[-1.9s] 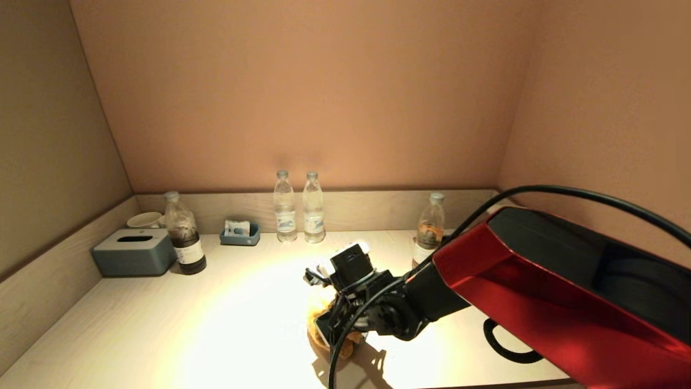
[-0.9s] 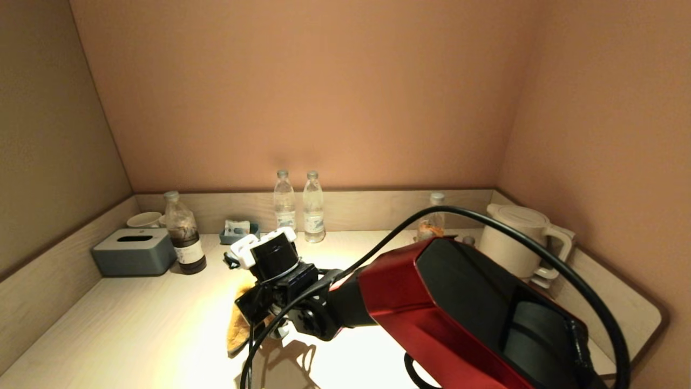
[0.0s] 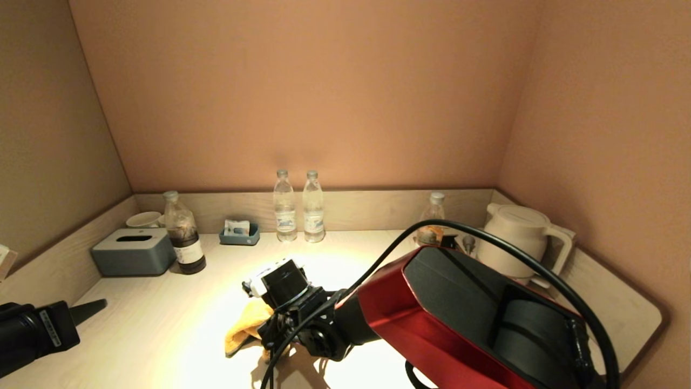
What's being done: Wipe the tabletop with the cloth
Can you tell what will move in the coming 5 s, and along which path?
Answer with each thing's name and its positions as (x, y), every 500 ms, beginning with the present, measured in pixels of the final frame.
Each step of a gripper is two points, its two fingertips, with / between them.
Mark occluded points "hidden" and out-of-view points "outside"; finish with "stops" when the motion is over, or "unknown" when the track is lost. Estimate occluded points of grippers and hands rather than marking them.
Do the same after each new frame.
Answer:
robot's left gripper: (103, 297)/(104, 297) (129, 281)/(130, 281) (179, 275)/(181, 275) (220, 294)/(221, 294) (228, 300)/(229, 300) (240, 306)/(241, 307) (239, 310)/(250, 314) (236, 310)/(260, 324) (243, 306)/(270, 324) (249, 310)/(277, 332) (254, 308)/(283, 330)
robot's right gripper: (265, 318)/(280, 307) (259, 313)/(294, 287) (310, 242)/(331, 232) (464, 164)/(465, 163) (661, 156)/(661, 156) outside stops

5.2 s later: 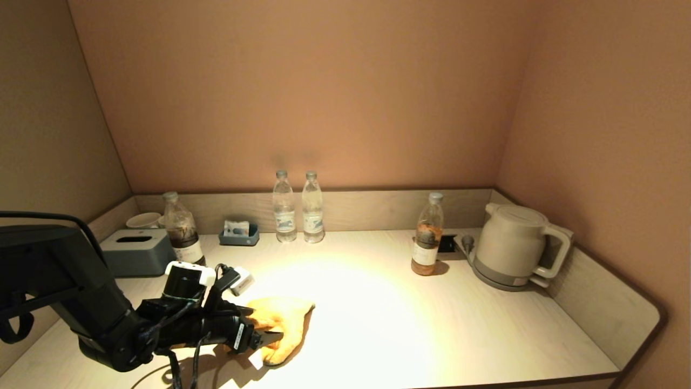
robot's left gripper: (255, 309)/(284, 332) (255, 310)/(284, 332) (255, 310)/(284, 332) (256, 305)/(285, 328) (256, 302)/(285, 324) (256, 302)/(285, 324) (255, 303)/(285, 324) (258, 306)/(282, 324) (268, 315)/(270, 316) (268, 310)/(269, 311) (265, 297)/(266, 298)

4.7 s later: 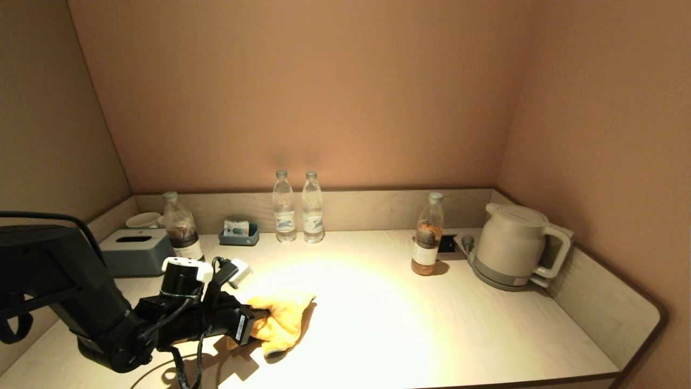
orange cloth: (270, 322) (268, 316) (267, 311) (257, 294) (245, 279) (215, 270) (206, 276) (225, 295) (256, 299) (285, 316) (271, 328)
robot's left gripper: (267, 307)/(269, 308) (264, 294)/(266, 296) (264, 290)/(266, 292) (264, 287)/(266, 288) (235, 257)/(237, 258) (190, 241)/(193, 241) (198, 258)/(200, 258) (218, 282)/(220, 282) (258, 289)/(260, 290) (284, 298)/(287, 299) (266, 316)/(268, 317)

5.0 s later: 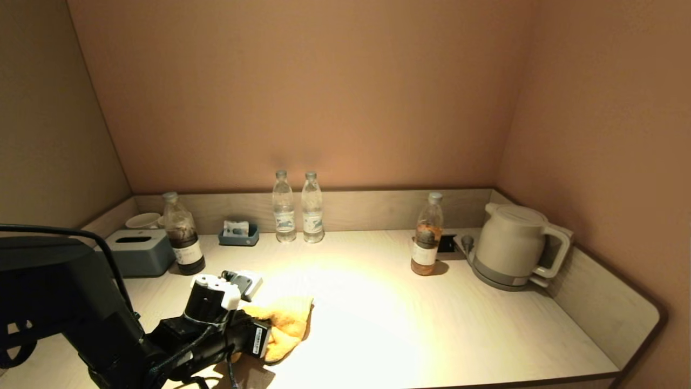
orange cloth: (271, 328) (242, 313) (235, 304) (273, 303) (301, 305) (311, 317) (280, 312) (250, 307) (203, 285) (177, 253) (171, 240)
robot's left gripper: (266, 316)/(268, 317) (231, 303)/(234, 304) (230, 293)/(232, 294) (259, 285)/(262, 285) (310, 289)/(312, 290) (313, 305)/(315, 306) (268, 311)/(270, 312) (249, 310)/(251, 311) (193, 270)/(196, 270) (168, 228)/(171, 228) (159, 213)/(163, 214)

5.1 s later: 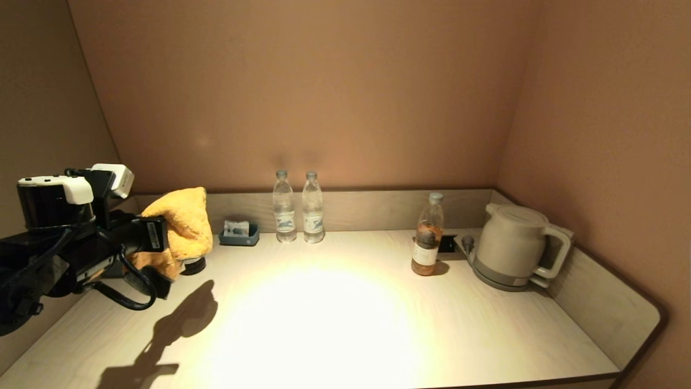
orange cloth: (171, 238) (116, 246) (90, 266) (72, 289) (82, 303) (89, 311) stops
robot's left gripper: (157, 214)/(160, 214) (106, 219)/(110, 219) (72, 235)/(76, 235) (55, 267)/(59, 267) (59, 282)/(66, 281) (43, 282)/(85, 277) (23, 244)/(84, 237) (40, 211)/(76, 210) (20, 190)/(22, 190) outside outside

